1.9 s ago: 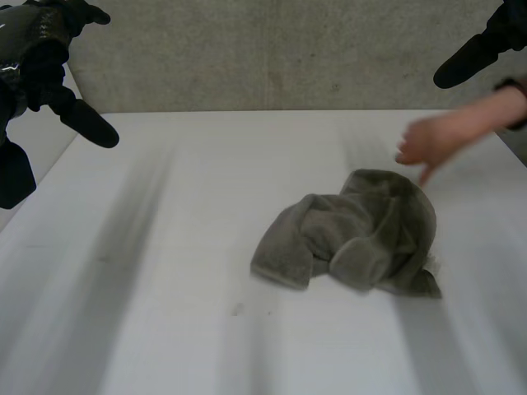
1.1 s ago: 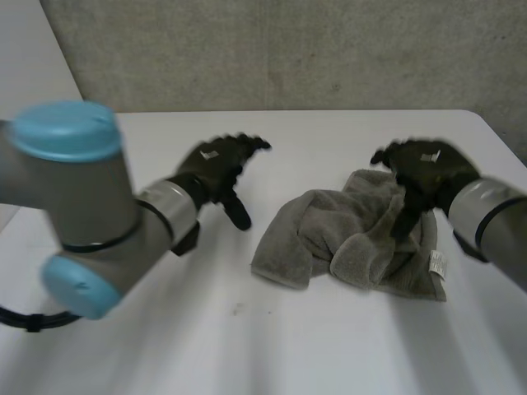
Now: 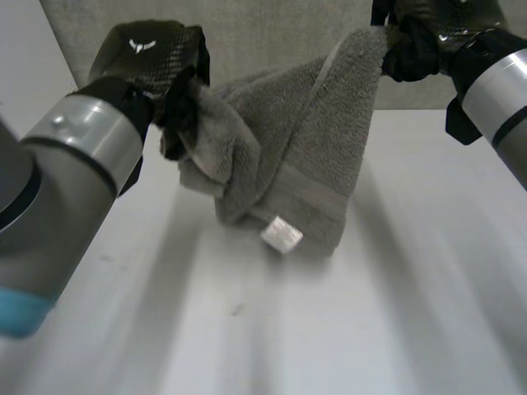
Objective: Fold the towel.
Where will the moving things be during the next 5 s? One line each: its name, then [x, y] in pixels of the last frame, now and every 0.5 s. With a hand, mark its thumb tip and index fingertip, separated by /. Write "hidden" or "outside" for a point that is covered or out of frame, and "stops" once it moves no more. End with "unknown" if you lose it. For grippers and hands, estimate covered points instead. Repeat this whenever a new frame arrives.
gray towel: [284, 144] [268, 251] [264, 247] [261, 242] [262, 113] [274, 137] [278, 210] [277, 210] [278, 208] [277, 226] [272, 162]
left robot hand: [175, 154]/[196, 107] [196, 237]/[210, 206] [192, 238]/[206, 211] [188, 239]/[202, 216] outside [179, 249]/[191, 229] [176, 256]/[200, 209] [189, 276]/[199, 235] [184, 249]/[191, 223] [156, 260]/[170, 236] [143, 159]/[156, 132]
right robot hand: [391, 72]/[377, 29] [343, 197]/[324, 137] [332, 220]/[313, 169] [321, 244]/[302, 201] outside [348, 249]/[321, 220] [355, 245]/[331, 212] [361, 245]/[346, 214] [363, 241]/[351, 211] [382, 267]/[359, 237] [392, 157]/[374, 130]

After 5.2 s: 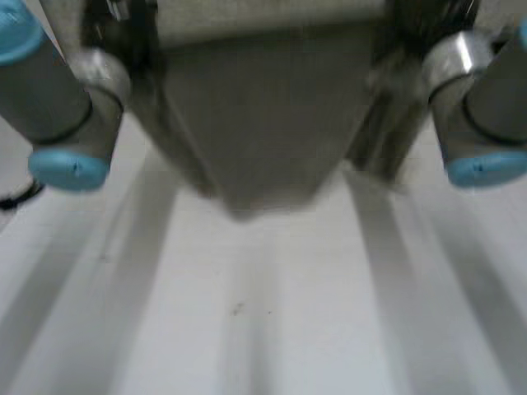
gray towel: [270, 111] [274, 173] [274, 197] [278, 212] [275, 223] [272, 131] [271, 145] [272, 209] [274, 230] [277, 250] [280, 224]
left robot hand: [147, 82]/[155, 53] [154, 190]/[165, 165] [147, 242]/[162, 217] [128, 256]/[147, 229] [123, 237]/[140, 211] [124, 161]/[138, 138] [127, 198]/[145, 170] [123, 249]/[145, 217] [109, 251]/[133, 220] [95, 253]/[122, 222] [138, 197]/[155, 166]
right robot hand: [391, 70]/[380, 45] [385, 193]/[364, 166] [397, 244]/[392, 219] [438, 252]/[417, 223] [451, 215]/[425, 186] [451, 141]/[430, 104] [443, 182]/[422, 144] [442, 237]/[419, 204] [455, 248]/[429, 218] [468, 258]/[439, 231] [430, 198]/[410, 167]

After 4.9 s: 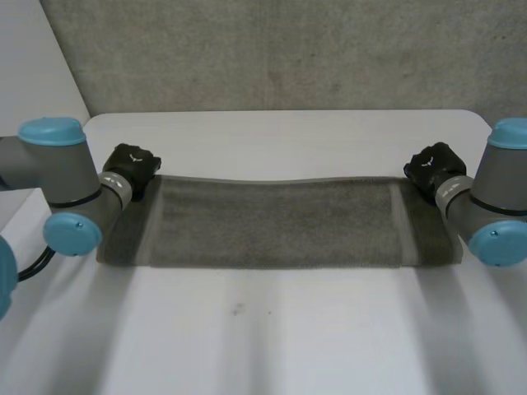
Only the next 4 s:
gray towel: [280, 223] [280, 230] [280, 230] [354, 244] [287, 243] [289, 243] [282, 245] [269, 248] [256, 250]
left robot hand: [138, 196]/[155, 170] [134, 204]/[158, 146] [145, 209]/[142, 132] [147, 214]/[146, 135] [146, 216]/[145, 137] [210, 253]/[221, 180] [233, 272]/[246, 201] [228, 277]/[236, 209] [223, 283]/[227, 217]
right robot hand: [428, 197]/[408, 173] [436, 201]/[420, 142] [447, 270]/[430, 239] [525, 212]/[520, 174] [239, 281]/[203, 246] [336, 282]/[316, 248] [359, 282]/[344, 243] [331, 282]/[314, 235] [303, 282]/[284, 226]

